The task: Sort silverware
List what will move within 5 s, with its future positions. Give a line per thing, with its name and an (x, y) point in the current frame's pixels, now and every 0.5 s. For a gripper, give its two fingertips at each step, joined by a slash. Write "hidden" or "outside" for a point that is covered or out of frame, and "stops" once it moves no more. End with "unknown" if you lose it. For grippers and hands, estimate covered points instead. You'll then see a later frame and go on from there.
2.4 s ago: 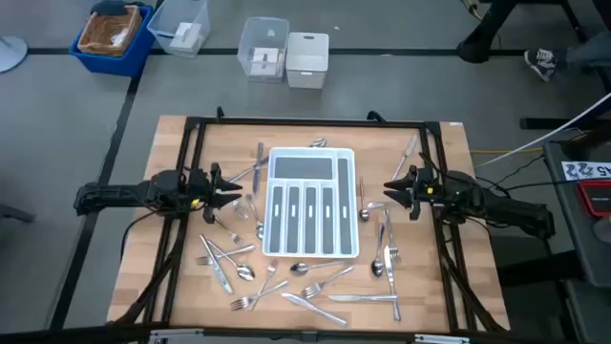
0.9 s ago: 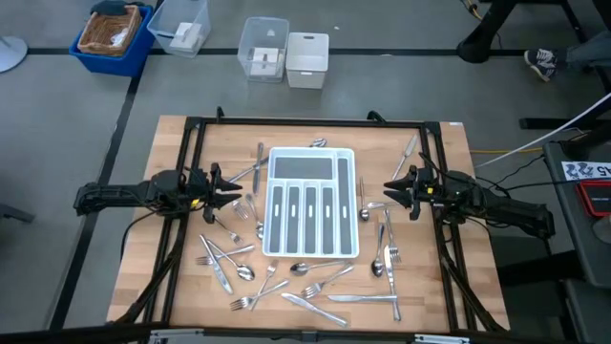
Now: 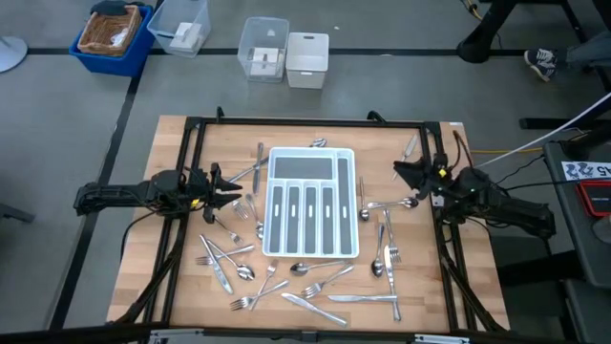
robot's left gripper: (243, 189)/(242, 196) (241, 182)/(241, 188) (241, 177)/(241, 182) stops
robot's right gripper: (394, 166)/(394, 162) (399, 150)/(404, 150) (387, 175)/(395, 176) (387, 200)/(391, 194) (403, 206)/(406, 199) (398, 206)/(401, 198) (397, 203)/(397, 195) (399, 206)/(399, 199) (402, 203)/(402, 201) (403, 200)/(403, 199) (393, 201)/(393, 200)

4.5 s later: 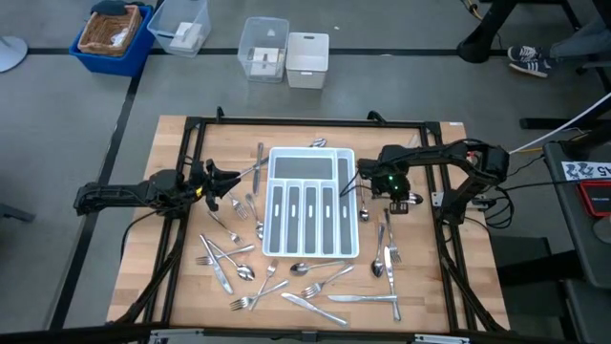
silver spoon: (399, 198) (389, 196) (363, 203) (337, 210) (330, 210) (327, 210) stops
robot's left gripper: (240, 175)/(241, 180) (240, 175)/(241, 180) (241, 176)/(241, 179) (240, 175)/(239, 178) (240, 174)/(239, 177) (239, 173)/(239, 176) (240, 176)/(239, 178) (246, 160)/(246, 164) (249, 159)/(254, 161) (254, 166)/(260, 167) (257, 164)/(262, 165)
robot's right gripper: (403, 200)/(403, 199) (393, 201)/(393, 200) (329, 199)/(330, 199) (328, 216)/(329, 215) (326, 217)/(327, 217) (326, 215)/(328, 214) (325, 218)/(329, 217) (329, 184)/(333, 183) (350, 153)/(353, 151) (359, 150)/(362, 148) (360, 151)/(362, 149)

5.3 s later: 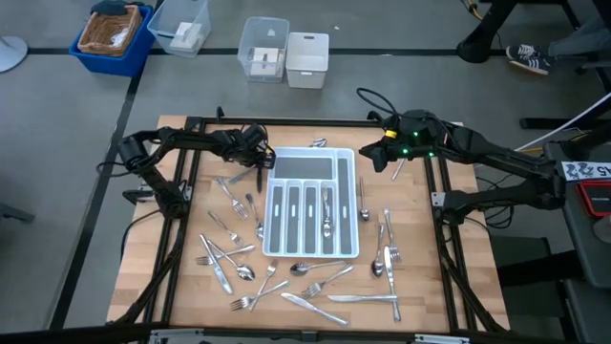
silver table knife: (260, 168) (256, 167) (254, 168) (257, 163) (270, 184) (283, 205) (292, 219) stops
robot's left gripper: (258, 165)/(263, 166) (258, 166)/(259, 166) (255, 163)/(257, 163) (261, 160)/(262, 160) (272, 197)/(274, 197) (287, 210)/(288, 209) (293, 216)/(294, 216) (293, 219)/(298, 218) (295, 213)/(300, 213) (289, 188)/(291, 190) (283, 175)/(286, 178)
robot's right gripper: (360, 151)/(362, 149) (360, 151)/(362, 149) (360, 151)/(362, 149) (360, 151)/(363, 149) (360, 151)/(363, 148) (361, 148)/(364, 146) (368, 149)/(371, 146) (382, 150)/(386, 148) (396, 150)/(401, 149) (394, 156)/(399, 157) (402, 156)/(406, 158)

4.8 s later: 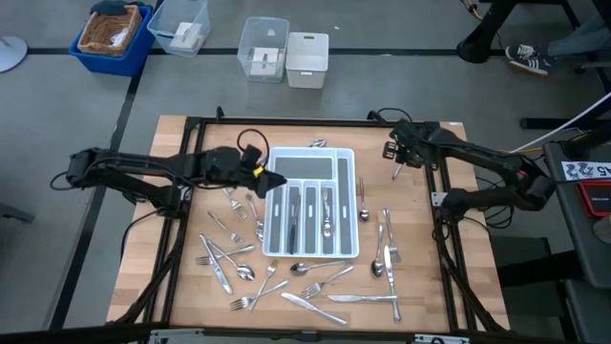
silver table knife: (405, 158) (405, 158) (405, 157) (403, 157) (399, 159) (384, 160) (366, 154) (345, 142) (323, 153) (306, 177) (300, 202)
robot's left gripper: (284, 178)/(287, 181) (280, 173)/(283, 176) (280, 172)/(283, 175) (280, 172)/(283, 175) (280, 172)/(283, 175) (280, 172)/(283, 175) (280, 172)/(283, 175) (280, 172)/(283, 175) (275, 166)/(277, 170) (253, 152)/(253, 157) (248, 147)/(249, 153)
robot's right gripper: (402, 160)/(407, 161) (403, 157)/(408, 159) (403, 159)/(407, 161) (401, 163)/(403, 163) (393, 164)/(395, 165) (383, 163)/(385, 163) (368, 157)/(370, 157) (344, 139)/(345, 139) (319, 151)/(319, 150) (304, 179)/(303, 176) (303, 199)/(302, 198)

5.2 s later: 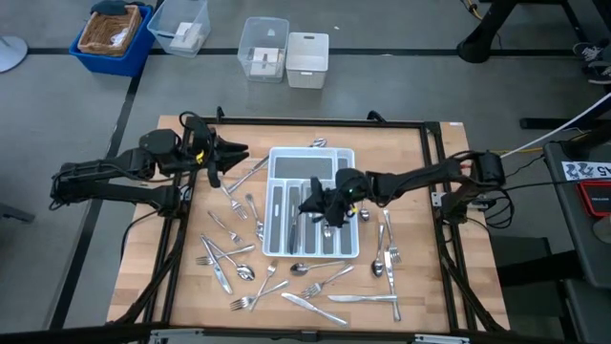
robot's left gripper: (248, 147)/(249, 153) (248, 148)/(249, 154) (248, 150)/(249, 155) (248, 150)/(249, 155) (248, 150)/(249, 155) (255, 153)/(257, 158) (248, 166)/(253, 170) (242, 171)/(247, 175) (247, 170)/(251, 174) (248, 171)/(252, 175) (246, 174)/(247, 175)
robot's right gripper: (300, 210)/(299, 209) (299, 222)/(298, 221) (298, 218)/(296, 216) (295, 212)/(294, 210) (299, 213)/(296, 210) (296, 194)/(293, 188) (298, 176)/(297, 167) (321, 144)/(323, 135) (361, 124)/(366, 116) (370, 121)/(375, 113) (374, 122)/(379, 115)

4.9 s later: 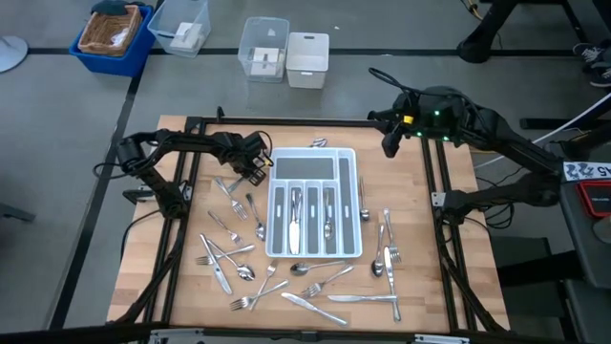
silver table knife: (248, 174) (248, 173) (245, 168) (256, 160) (273, 161) (296, 185) (298, 205) (298, 214) stops
robot's left gripper: (246, 174)/(248, 176) (247, 175)/(248, 176) (243, 169)/(244, 169) (250, 156)/(251, 157) (280, 164)/(280, 165) (308, 197)/(307, 199) (302, 210)/(300, 210) (299, 213)/(296, 214) (301, 214)/(296, 216) (293, 209)/(288, 213) (271, 190)/(267, 195)
robot's right gripper: (371, 122)/(376, 115) (400, 129)/(406, 122) (388, 162)/(393, 157) (376, 182)/(380, 178) (376, 180)/(380, 175) (376, 178)/(381, 175) (376, 177)/(382, 176) (376, 177)/(382, 176) (376, 177)/(382, 176) (373, 181)/(379, 181) (365, 196)/(372, 196)

